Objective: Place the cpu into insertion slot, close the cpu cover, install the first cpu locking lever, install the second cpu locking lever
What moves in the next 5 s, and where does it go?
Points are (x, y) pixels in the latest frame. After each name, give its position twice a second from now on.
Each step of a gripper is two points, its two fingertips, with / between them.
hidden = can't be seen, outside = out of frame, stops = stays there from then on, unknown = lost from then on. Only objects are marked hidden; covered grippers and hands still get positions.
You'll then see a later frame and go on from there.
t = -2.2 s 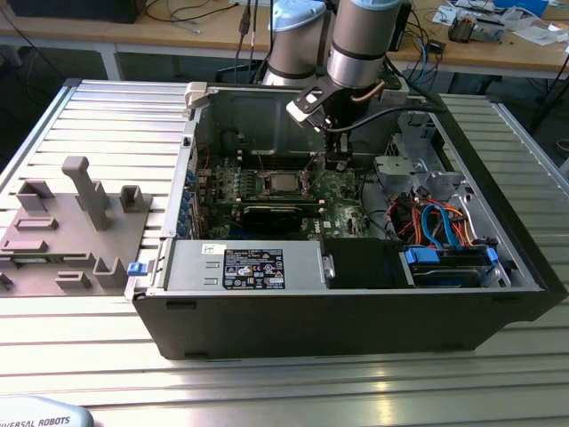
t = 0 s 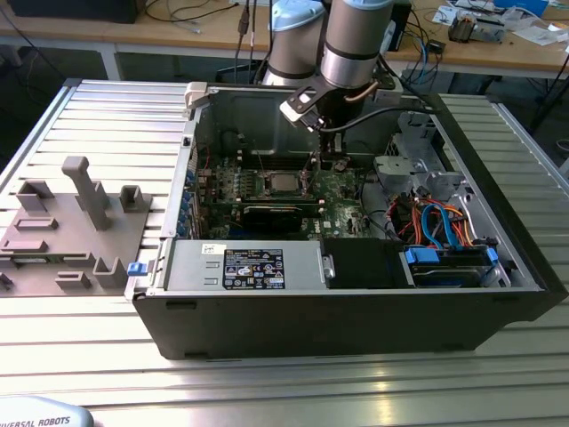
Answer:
metal CPU cover: (306, 174) (305, 174) (305, 174) (304, 174) (303, 173) (303, 173) (296, 176) (285, 181) stops
gripper: (324, 167)/(324, 167) (323, 167)/(322, 167) (321, 167)/(321, 167) (319, 167)/(319, 167) (318, 167)/(318, 167) (315, 167)/(315, 167) (314, 167)/(314, 167) (312, 167)/(312, 167) (311, 167)/(311, 167) stops

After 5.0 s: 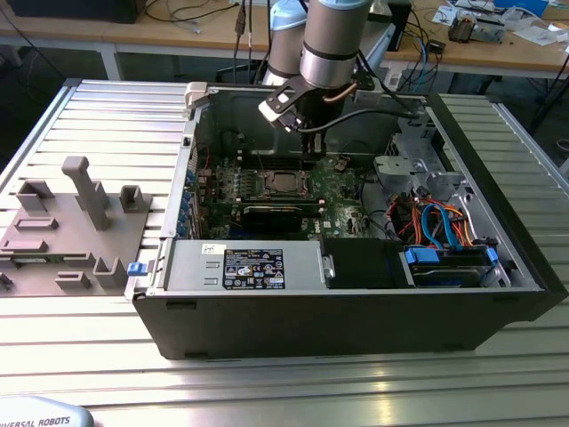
CPU locking lever: (301, 178) (300, 178) (299, 178) (299, 178) (298, 178) (298, 178) (297, 179) (297, 179) (296, 179) (294, 182) (292, 184)
gripper: (307, 167)/(307, 167) (301, 167)/(301, 167) (301, 168)/(301, 167) (301, 168)/(300, 168) (300, 169)/(300, 168) (300, 170)/(300, 170) (300, 171)/(300, 170) (299, 171)/(299, 171) (299, 173)/(299, 173) (297, 175)/(297, 175) (293, 176)/(293, 176)

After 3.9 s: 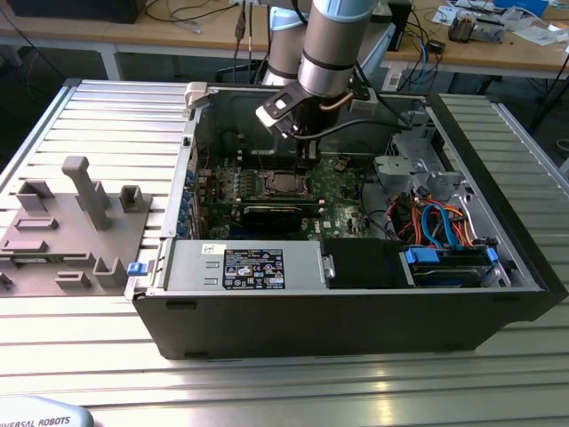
CPU locking lever: (297, 179) (294, 181) (292, 184) (290, 186) (288, 188) (286, 190) (285, 191) stops
gripper: (299, 172)/(299, 172) (298, 175)/(298, 175) (294, 176)/(294, 175) (290, 177)/(290, 176) (285, 178)/(285, 178) (281, 179)/(281, 179) (278, 180)/(278, 180) (276, 182)/(276, 181) (277, 182)/(277, 182) (284, 181)/(284, 181) (290, 178)/(290, 178)

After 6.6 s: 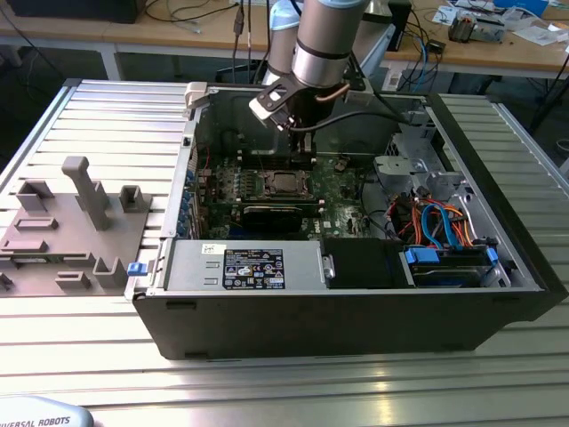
gripper: (293, 167)/(293, 167) (293, 167)/(293, 166) (293, 166)/(293, 166) (293, 165)/(293, 165) (294, 164)/(293, 164) (294, 163)/(294, 163) (294, 160)/(294, 160) (295, 156)/(294, 156) (295, 155)/(295, 155) (295, 155)/(295, 155) (300, 155)/(300, 155)

